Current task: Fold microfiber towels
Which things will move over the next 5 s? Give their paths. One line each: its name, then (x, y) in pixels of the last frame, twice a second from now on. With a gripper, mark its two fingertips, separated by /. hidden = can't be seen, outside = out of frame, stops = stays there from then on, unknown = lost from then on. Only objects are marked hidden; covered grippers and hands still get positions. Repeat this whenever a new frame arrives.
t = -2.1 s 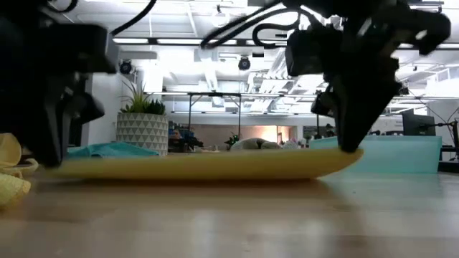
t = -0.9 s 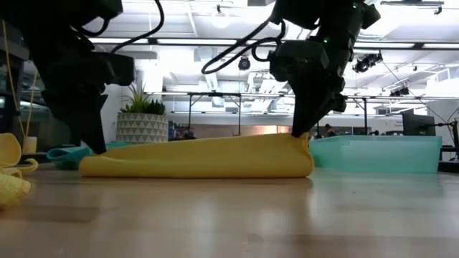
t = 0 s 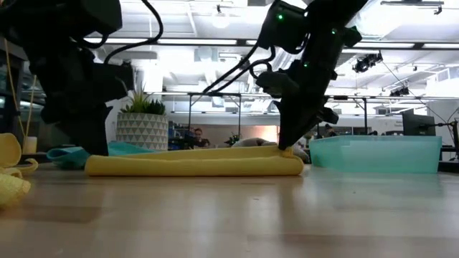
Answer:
yellow microfiber towel: (195, 163) (186, 164) (178, 165) (178, 165) (178, 165) (178, 165) (179, 165) (186, 166) (203, 165) (227, 164) (250, 162)
robot's left gripper: (105, 161)/(105, 161) (95, 160)/(97, 161) (95, 140)/(101, 142) (71, 135)/(85, 126) (53, 148)/(71, 138) (58, 152)/(77, 142) (63, 168)/(83, 160) (64, 175)/(83, 169) (74, 155)/(89, 143) (154, 126)/(157, 121) (156, 175)/(156, 175)
robot's right gripper: (282, 150)/(282, 150) (271, 146)/(283, 150) (264, 132)/(274, 136) (296, 123)/(306, 135) (277, 149)/(293, 163) (260, 161)/(283, 176) (251, 157)/(276, 174) (262, 165)/(273, 172) (324, 175)/(324, 175) (330, 162)/(331, 162) (333, 150)/(333, 150)

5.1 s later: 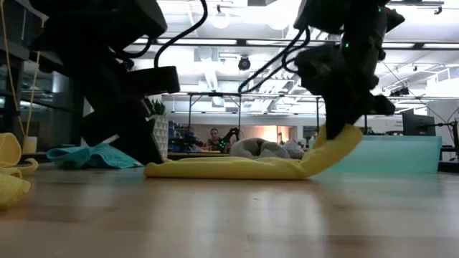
yellow microfiber towel: (255, 162) (244, 156) (233, 149) (224, 150) (219, 152) (216, 156) (213, 155) (209, 158) (208, 158) (207, 159) (196, 161)
robot's left gripper: (161, 178)/(161, 178) (164, 182)/(164, 182) (169, 180)/(169, 180) (155, 138)/(155, 138) (153, 175)/(153, 175) (162, 177)/(162, 177) (163, 176)/(163, 176) (161, 168)/(161, 168) (185, 101)/(185, 101) (189, 153)/(189, 153) (173, 170)/(173, 170)
robot's right gripper: (331, 142)/(331, 142) (278, 92)/(278, 92) (237, 94)/(237, 94) (232, 104)/(232, 104) (222, 107)/(222, 107) (201, 121)/(201, 121) (186, 104)/(195, 120) (205, 78)/(215, 102) (238, 85)/(246, 105) (258, 112)/(266, 124) (280, 134)/(294, 142)

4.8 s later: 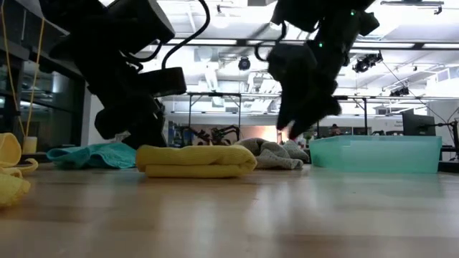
yellow microfiber towel: (196, 161) (196, 161) (196, 161) (196, 161) (196, 161) (262, 104) (330, 90) (327, 109) (334, 123) (353, 132) (366, 143)
robot's left gripper: (172, 171)/(172, 171) (173, 171)/(173, 171) (174, 170)/(174, 170) (174, 170)/(174, 170) (175, 166)/(175, 166) (182, 47)/(182, 47) (178, 42)/(178, 42) (180, 46)/(180, 46) stops
robot's right gripper: (278, 130)/(289, 139) (286, 156)/(303, 171) (254, 135)/(274, 164) (209, 146)/(234, 179) (219, 161)/(229, 172) (276, 87)/(276, 88) (339, 77)/(339, 77) (323, 81)/(323, 81) (345, 117)/(345, 117) (368, 136)/(368, 136) (377, 152)/(377, 152)

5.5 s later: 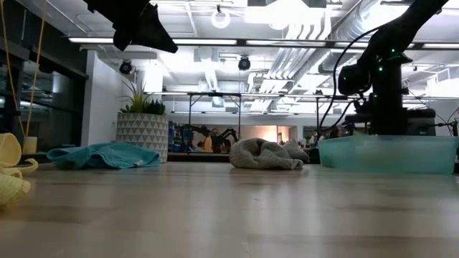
robot's right gripper: (391, 154)/(391, 154) (377, 153)/(379, 154) (384, 153)/(395, 153) (371, 134)/(384, 134) (377, 157)/(378, 157) (357, 158)/(357, 158) (347, 159)/(347, 159) (335, 136)/(335, 136) (282, 99)/(285, 103) (287, 135)/(297, 141) (284, 148)/(294, 153)

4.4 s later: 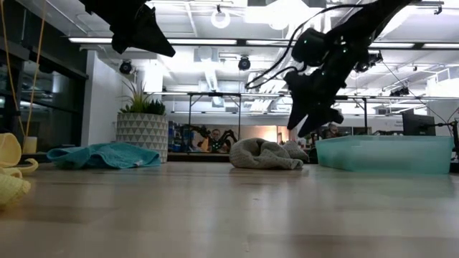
gray waffle towel: (267, 154) (267, 154) (269, 145) (274, 146) (278, 147) (244, 136) (254, 126) (245, 122) (241, 139) (267, 162) (267, 160)
robot's left gripper: (174, 55)/(174, 55) (174, 55)/(174, 55) (174, 55)/(174, 55) (175, 55)/(175, 55) (175, 55)/(175, 55) (175, 55)/(175, 55) (175, 55)/(175, 55) (174, 56)/(174, 55) (170, 60)/(170, 60) (177, 99)/(179, 99) (188, 127)/(187, 128)
robot's right gripper: (289, 130)/(299, 137) (283, 147)/(294, 153) (269, 104)/(269, 104) (288, 92)/(288, 92) (360, 164)/(360, 164) (243, 51)/(243, 51) (257, 32)/(257, 32) (241, 16)/(241, 16) (299, 73)/(299, 73) (351, 134)/(351, 134) (340, 127)/(340, 127)

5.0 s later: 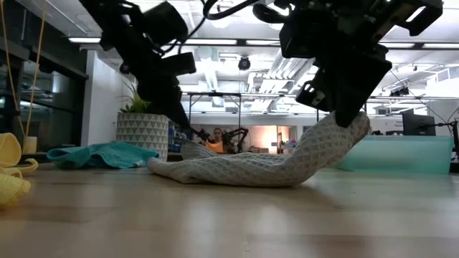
gray waffle towel: (267, 160) (267, 160) (266, 160) (265, 160) (264, 160) (262, 160) (242, 153) (196, 138) (188, 92) (210, 90) (215, 125)
robot's left gripper: (188, 127)/(187, 128) (185, 130)/(176, 131) (191, 139)/(179, 142) (188, 140)/(179, 142) (186, 141)/(180, 142) (185, 141)/(182, 142) (176, 125)/(176, 125) (173, 54)/(173, 54) outside outside (174, 64)/(174, 64)
robot's right gripper: (340, 127)/(340, 127) (340, 127)/(340, 127) (338, 126)/(338, 126) (332, 129)/(332, 129) (332, 129)/(332, 129) (332, 129)/(332, 129) (309, 113)/(309, 114) (295, 65)/(291, 75) (291, 66)/(289, 70) (296, 29)/(298, 37) (297, 26)/(298, 35)

